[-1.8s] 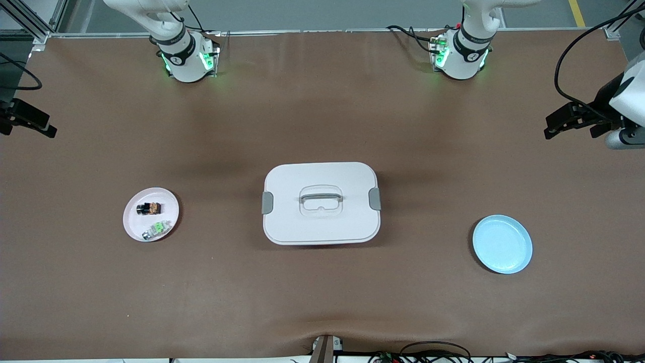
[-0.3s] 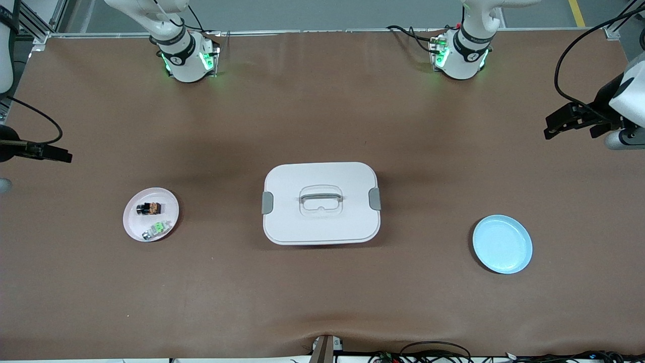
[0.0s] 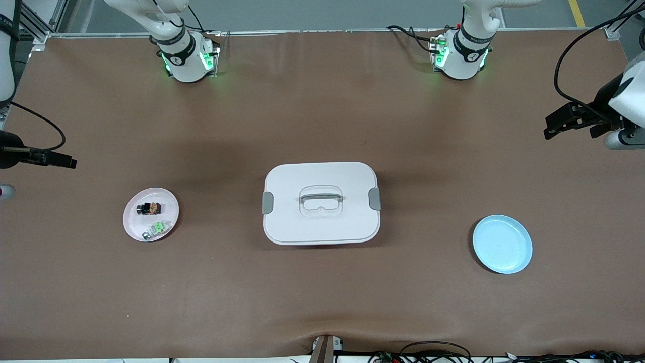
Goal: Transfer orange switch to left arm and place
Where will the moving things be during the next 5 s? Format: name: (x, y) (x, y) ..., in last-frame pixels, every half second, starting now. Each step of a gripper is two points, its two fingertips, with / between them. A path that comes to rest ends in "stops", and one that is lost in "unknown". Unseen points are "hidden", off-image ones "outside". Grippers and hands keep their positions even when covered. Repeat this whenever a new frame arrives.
robot's right gripper: (38, 160)/(74, 165) (65, 181)/(97, 185) (89, 187)/(118, 191) (112, 199)/(138, 202) (126, 207)/(153, 209) (136, 211)/(163, 209) (133, 212)/(159, 209) (132, 212)/(158, 209) (131, 212)/(157, 209) (135, 211)/(155, 209) (140, 205)/(159, 204)

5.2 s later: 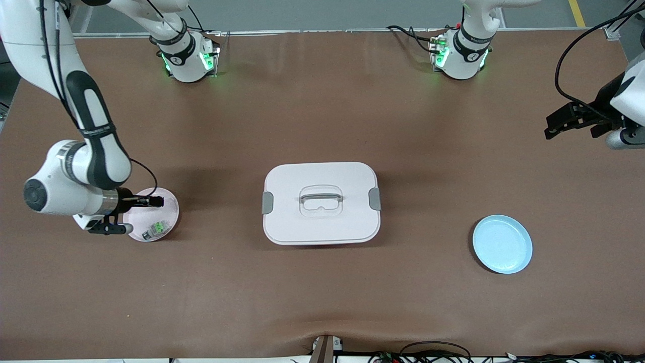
orange and black switch: (146, 204) (159, 197) (186, 192) (237, 184) (289, 176) (313, 176) (331, 178) (342, 178) (347, 176) stops
robot's left gripper: (548, 136)/(590, 134) (534, 130)/(572, 133) (498, 107)/(528, 117) (447, 116)/(475, 129) (402, 135)/(430, 144) (388, 159)/(415, 163) (357, 156)/(384, 159) (337, 167)/(364, 168) (330, 168)/(357, 169) (335, 171)/(365, 174) (335, 169)/(360, 173)
robot's right gripper: (143, 202)/(160, 202) (152, 190)/(167, 197) (183, 186)/(195, 202) (238, 169)/(249, 192) (285, 158)/(292, 184) (312, 154)/(315, 182) (333, 161)/(334, 190) (345, 157)/(346, 187) (352, 156)/(351, 187) stops

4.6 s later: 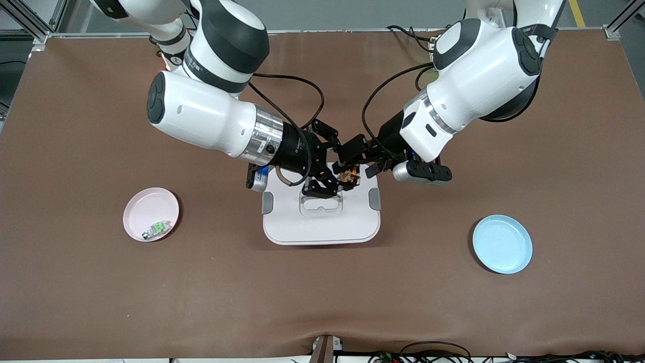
orange and black switch: (348, 176) (349, 177) (351, 177) (353, 177) (358, 178) (376, 180) (427, 185) (472, 191) (508, 201) (517, 212) (521, 220)
robot's left gripper: (335, 170)/(365, 174) (336, 169)/(356, 172) (338, 170)/(350, 172) (339, 170)/(351, 172) (340, 171)/(352, 172) (363, 173)/(374, 174) (416, 181)/(425, 178) (464, 194)/(471, 187) (504, 210)/(506, 198) (516, 221)/(518, 209) (521, 227)/(522, 215)
robot's right gripper: (352, 156)/(352, 187) (352, 157)/(352, 188) (354, 157)/(354, 187) (355, 154)/(355, 189) (356, 151)/(355, 192) (330, 156)/(335, 195) (279, 154)/(300, 180) (197, 174)/(231, 176) (145, 191)/(185, 184) (111, 198)/(152, 192) (101, 199)/(143, 194)

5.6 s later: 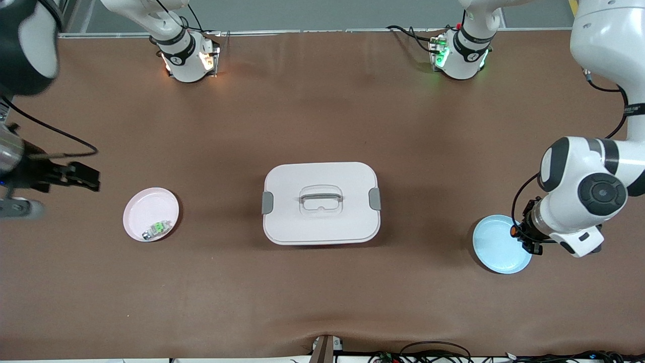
orange and black switch: (521, 233) (511, 242) (507, 245) (505, 243) stops
robot's left gripper: (522, 240)/(522, 229) (510, 248)/(510, 237) (503, 253)/(503, 243) (502, 248)/(503, 238) (502, 247)/(503, 237) (502, 253)/(503, 233) (501, 263)/(503, 236) (498, 263)/(501, 236) (500, 258)/(511, 234) (491, 241)/(516, 230) (496, 228)/(526, 227)
robot's right gripper: (49, 187)/(95, 186) (15, 160)/(60, 161) (13, 156)/(55, 157) (22, 149)/(63, 150) (31, 137)/(71, 138) (22, 132)/(62, 133) (13, 132)/(59, 134) (17, 134)/(58, 136) stops

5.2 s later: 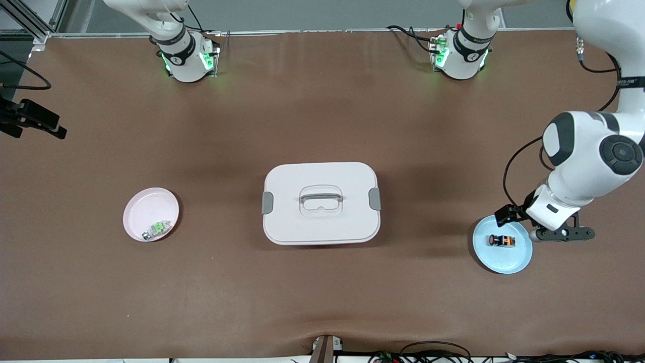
robot's left gripper: (500, 224)/(532, 223) (513, 200)/(549, 200) (527, 165)/(566, 164) (527, 157)/(567, 156) (526, 157)/(566, 157) (521, 158)/(560, 158) (525, 160)/(564, 159) (525, 160)/(564, 159) (533, 151)/(572, 154) (552, 147)/(594, 150) (556, 148)/(599, 149)

